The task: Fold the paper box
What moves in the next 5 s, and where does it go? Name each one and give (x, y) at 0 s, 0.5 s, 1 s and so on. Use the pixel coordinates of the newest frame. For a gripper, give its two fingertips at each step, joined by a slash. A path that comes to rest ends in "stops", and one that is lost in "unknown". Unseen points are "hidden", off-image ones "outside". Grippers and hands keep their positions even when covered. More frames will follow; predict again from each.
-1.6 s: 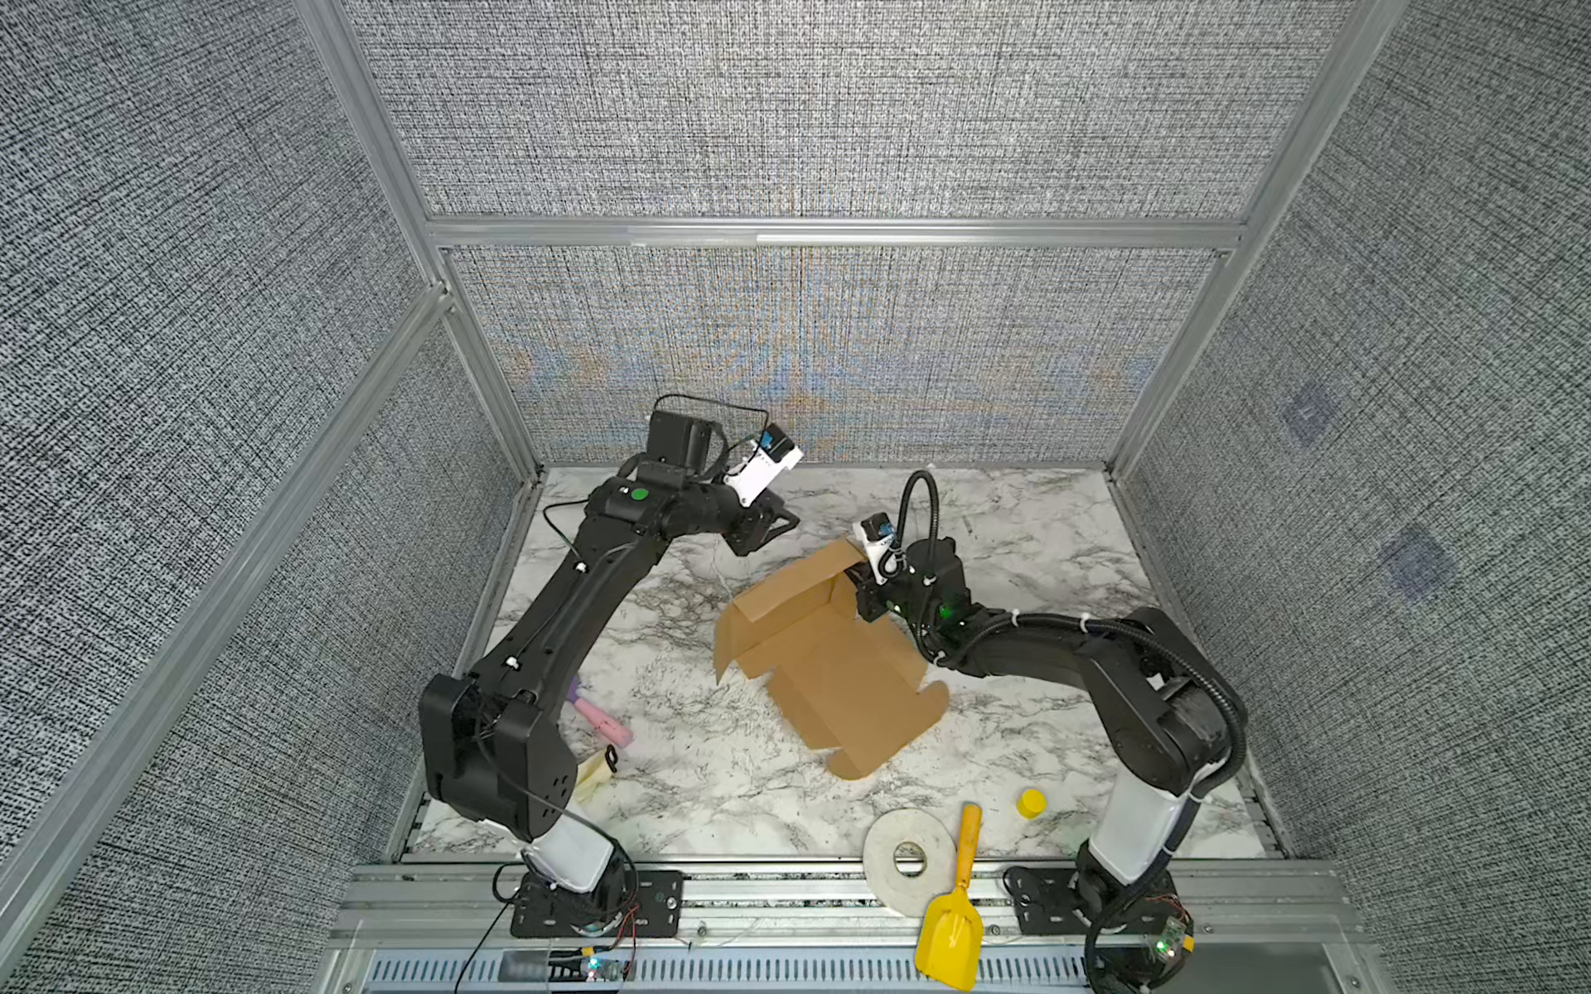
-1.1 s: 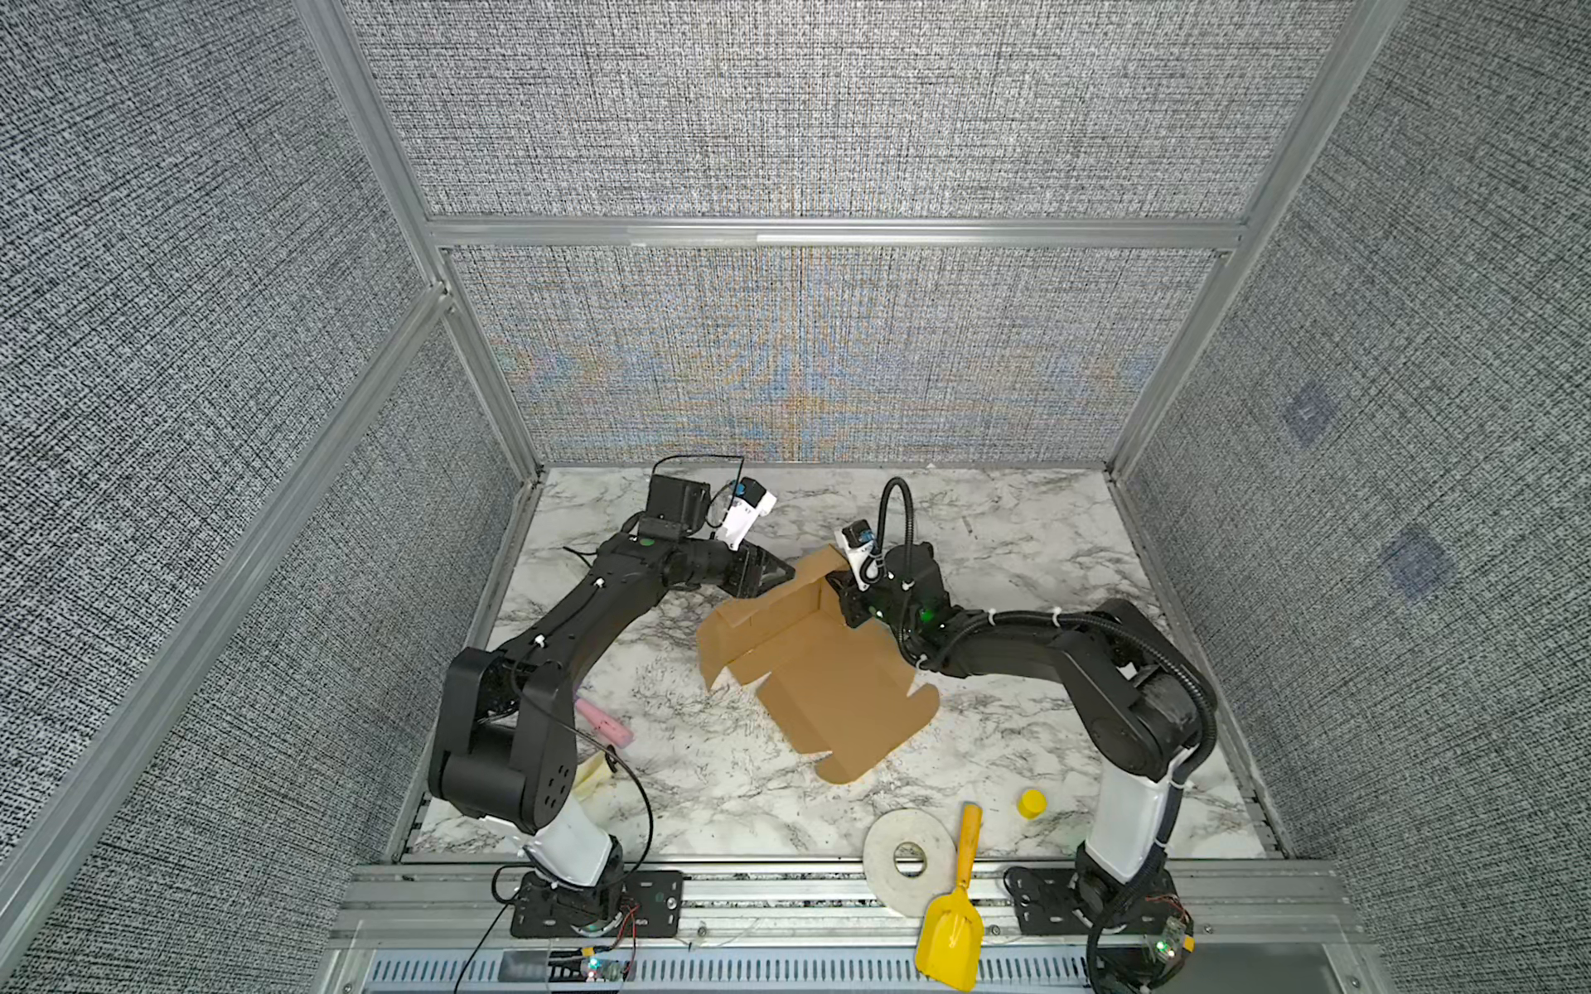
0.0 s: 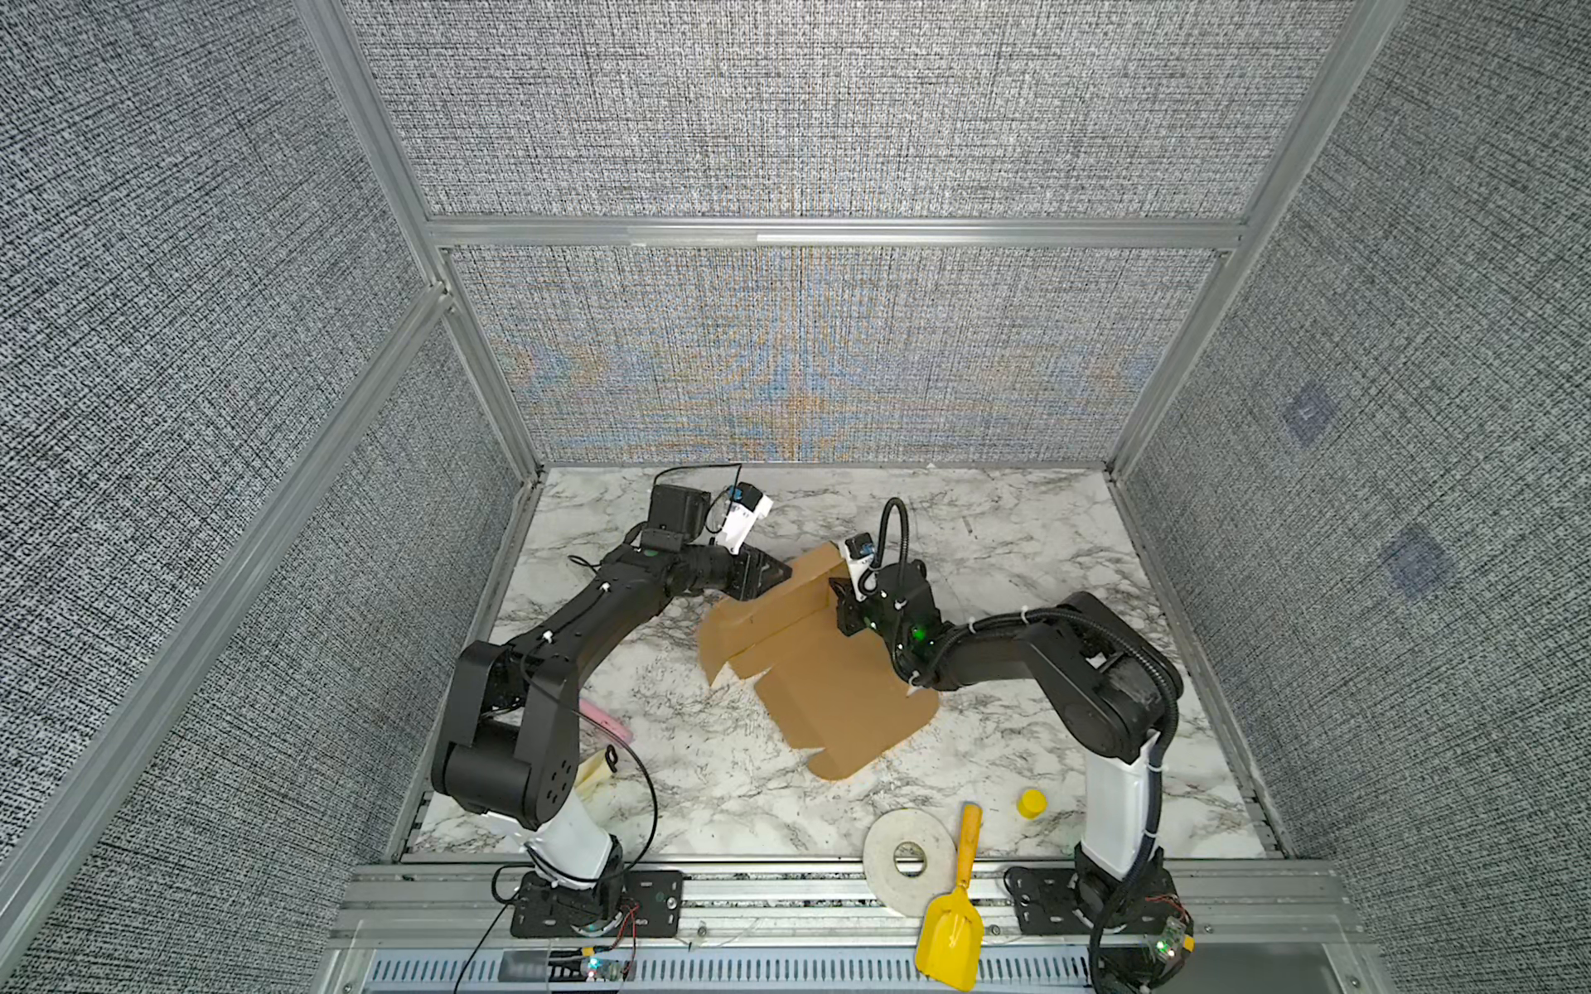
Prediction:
robot's left gripper: (779, 569)/(791, 574) (790, 576)/(800, 580) (793, 578)/(802, 582) (792, 577)/(802, 581) (790, 575)/(799, 578) (790, 575)/(799, 579) (787, 572)/(800, 576) (776, 543)/(794, 550) (725, 541)/(746, 553) (680, 578)/(703, 596) (676, 611)/(691, 622)
robot's right gripper: (832, 579)/(834, 579) (831, 578)/(833, 577) (825, 592)/(841, 585) (830, 598)/(852, 589) (837, 596)/(864, 588) (839, 598)/(848, 596) (843, 598)/(845, 597) (842, 598)/(872, 590) (842, 584)/(873, 572) (844, 540)/(878, 526) (830, 533)/(861, 519)

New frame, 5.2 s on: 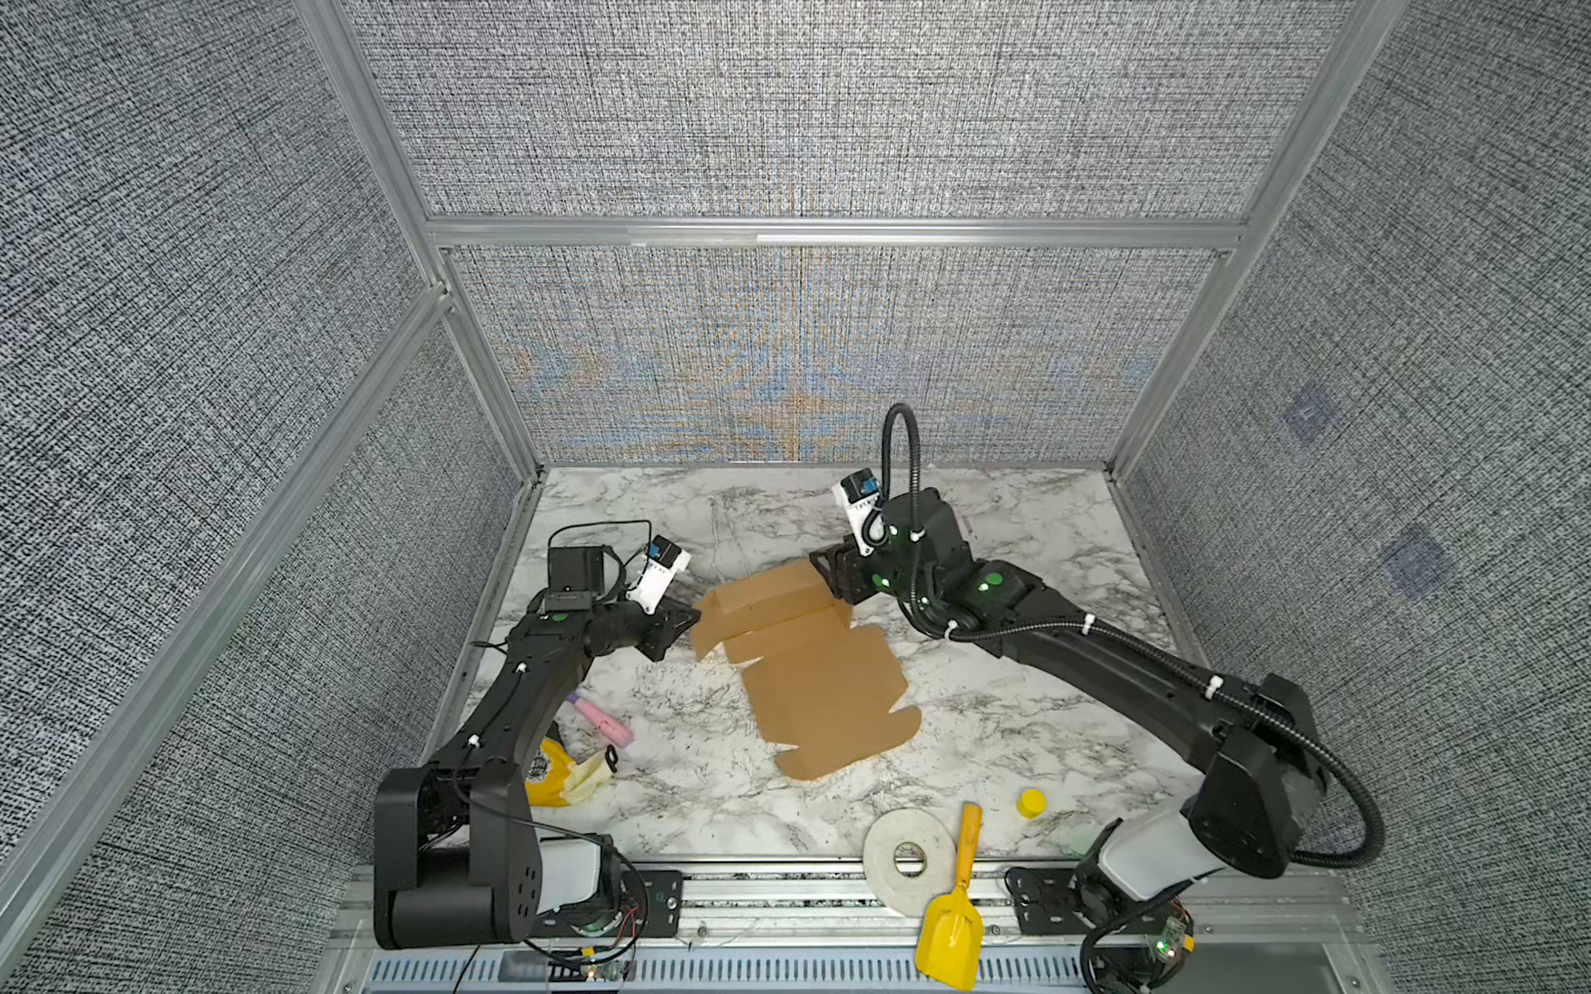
brown cardboard box: (808, 663) (855, 654) (870, 651) (873, 654) (868, 649) (863, 647) (871, 634) (874, 626) (865, 651) (870, 629) (873, 621)
robot's left gripper: (693, 612)/(699, 616) (741, 605)/(742, 605) (748, 607)/(749, 608) stops
robot's right gripper: (814, 553)/(845, 538) (795, 573)/(837, 554) (788, 587)/(831, 551) (800, 594)/(838, 560) (811, 598)/(844, 568) (816, 601)/(845, 568) (818, 595)/(834, 562) (819, 590)/(837, 555) (809, 656)/(836, 608) (798, 684)/(820, 644) (794, 662)/(815, 629)

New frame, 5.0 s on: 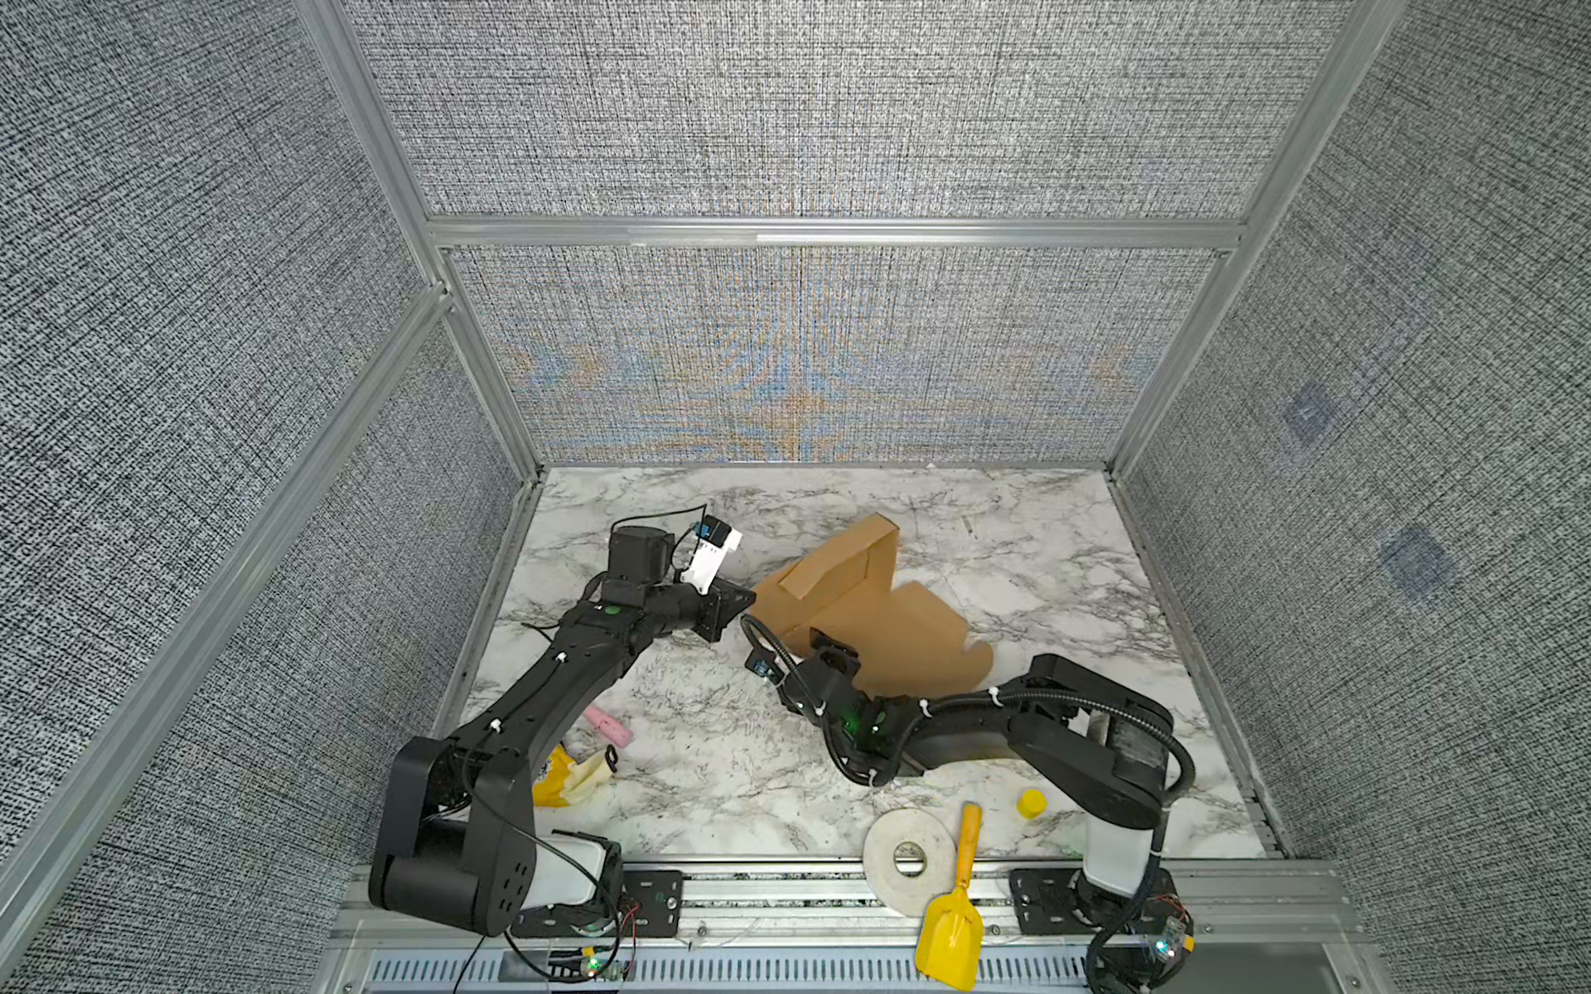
brown cardboard box: (873, 621) (875, 616) (873, 609) (873, 608) (875, 599) (889, 574) (904, 573) (886, 611) (869, 620) (865, 626) (856, 635)
robot's left gripper: (753, 597)/(754, 597) (750, 604)/(751, 605) (747, 604)/(748, 603) (747, 604)/(748, 604) (743, 607)/(756, 606) (709, 555)/(733, 565) (724, 510)/(754, 542) (766, 513)/(785, 567) (772, 559)/(783, 585) (783, 564)/(788, 574) (783, 570)/(784, 571)
robot's right gripper: (794, 662)/(815, 629) (817, 645)/(857, 615) (968, 645)/(1013, 672) (958, 636)/(984, 668) (953, 631)/(954, 632) (968, 533)/(969, 533) (951, 510)/(952, 510) (891, 540)/(891, 540) (861, 550)/(861, 550) (859, 556)/(859, 555) (883, 567)/(883, 533)

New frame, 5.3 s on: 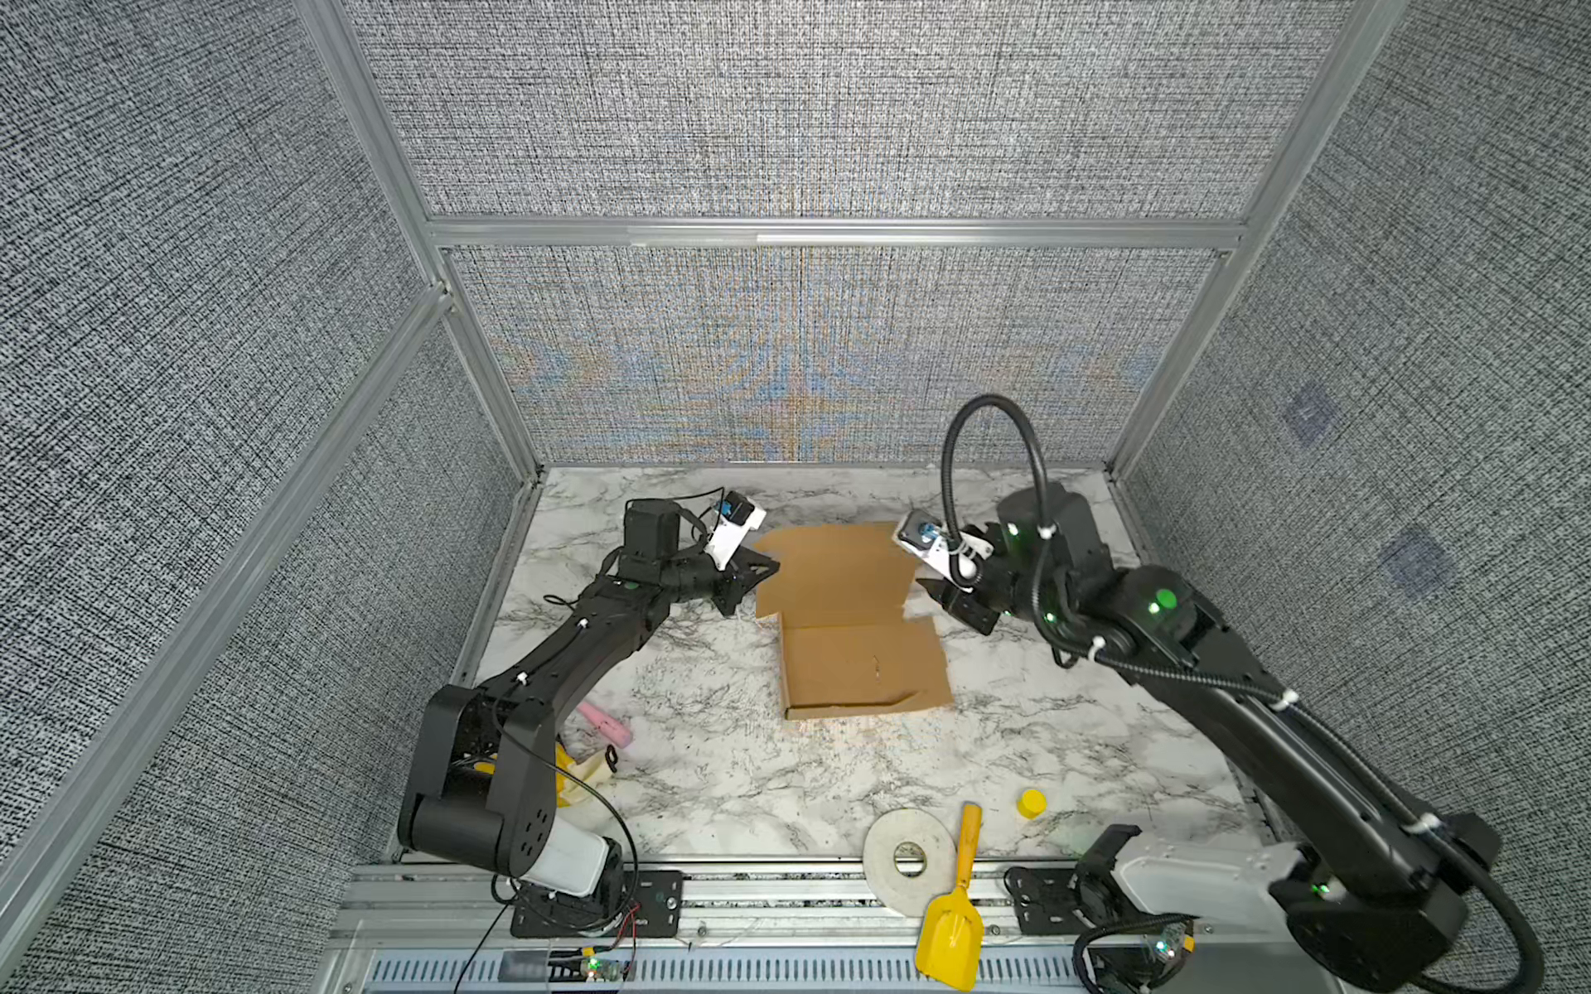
robot's right gripper: (921, 577)/(938, 546) (970, 609)/(973, 609) (916, 577)/(917, 577) (896, 607)/(896, 608) (888, 630)/(888, 630) (876, 632)/(876, 632) (876, 645)/(877, 645) (865, 650)/(865, 650) (867, 639)/(867, 639) (871, 622)/(872, 622) (881, 613)/(882, 613)

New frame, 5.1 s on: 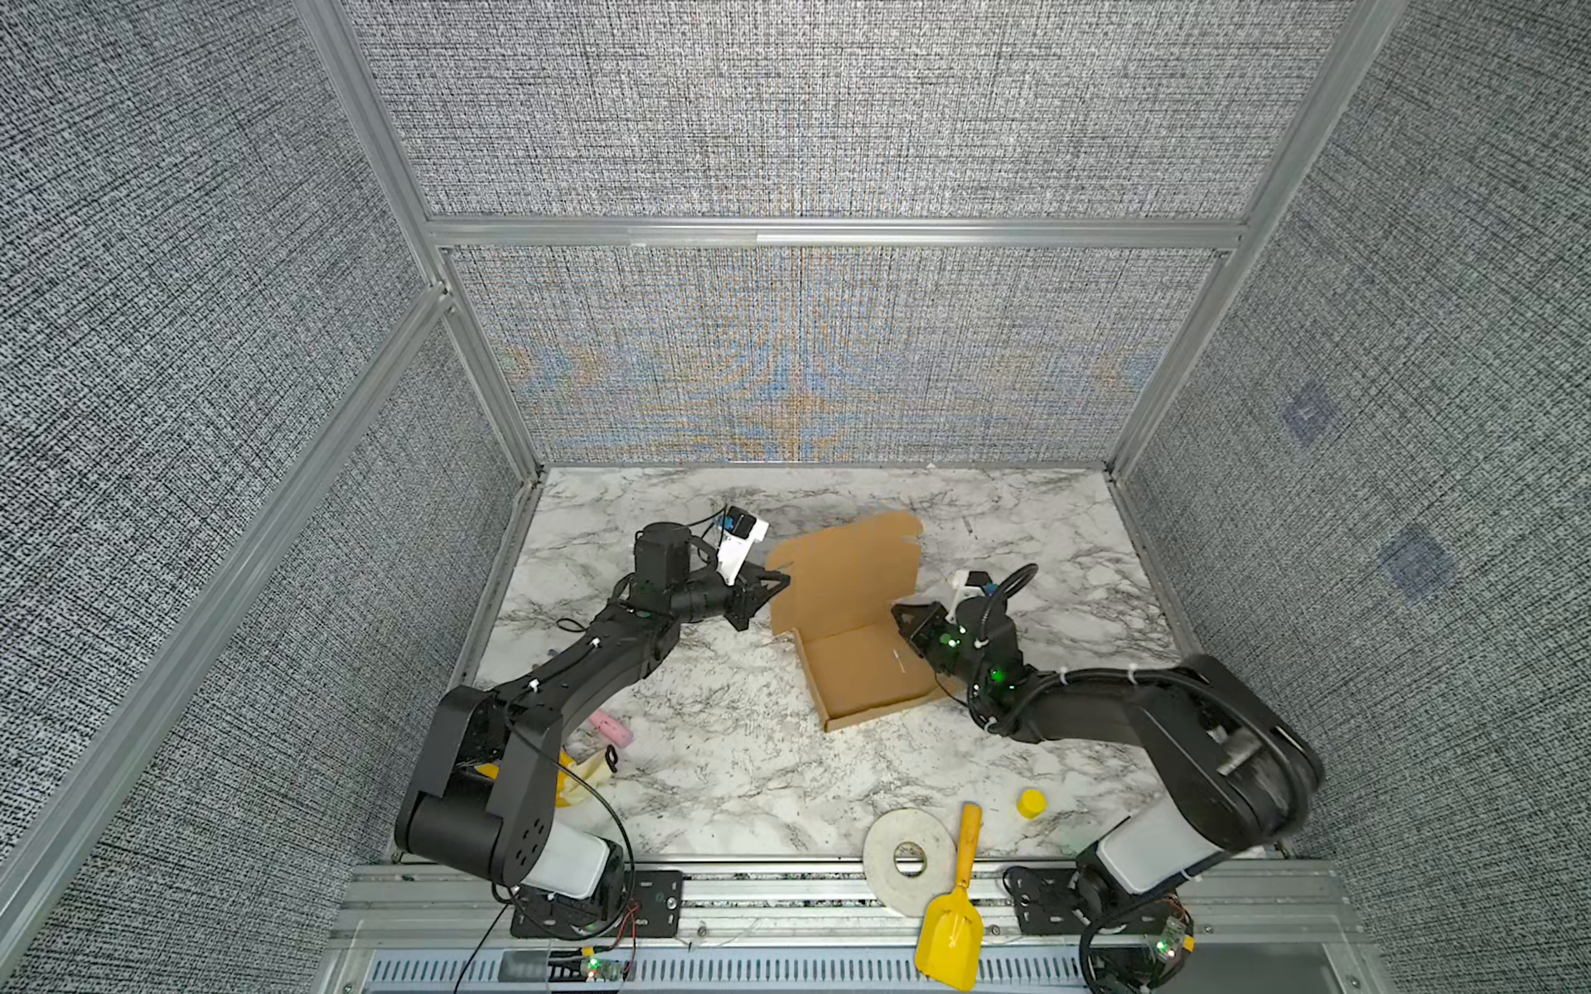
robot's right gripper: (896, 607)/(897, 608) (972, 647)/(979, 652) (951, 685)/(952, 685) (900, 671)/(900, 671) (916, 667)/(926, 670) (905, 707)/(939, 710) (898, 696)/(931, 690) (905, 729)/(936, 718) (875, 715)/(898, 697) (867, 704)/(889, 681) (949, 671)/(979, 668)

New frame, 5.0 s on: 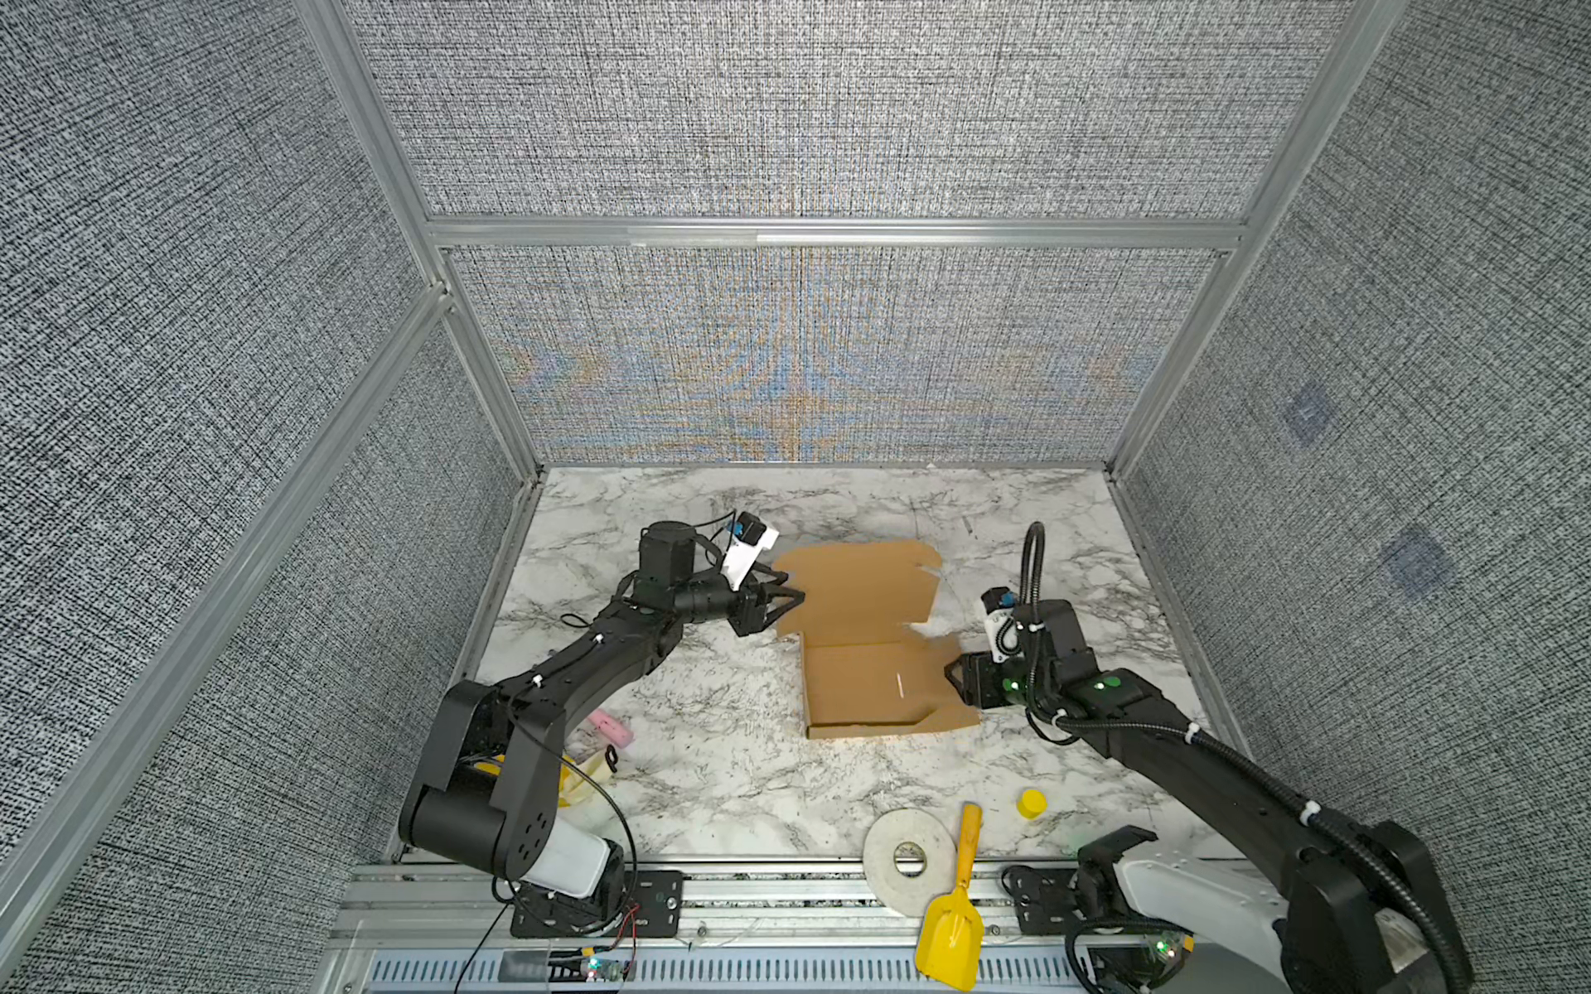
robot's right gripper: (946, 671)/(977, 667) (960, 689)/(983, 698) (953, 670)/(954, 670) (937, 663)/(937, 664) (942, 673)/(946, 673) (935, 666)/(939, 666) (930, 672)/(935, 671) (935, 679)/(939, 679) (919, 666)/(924, 666) stops

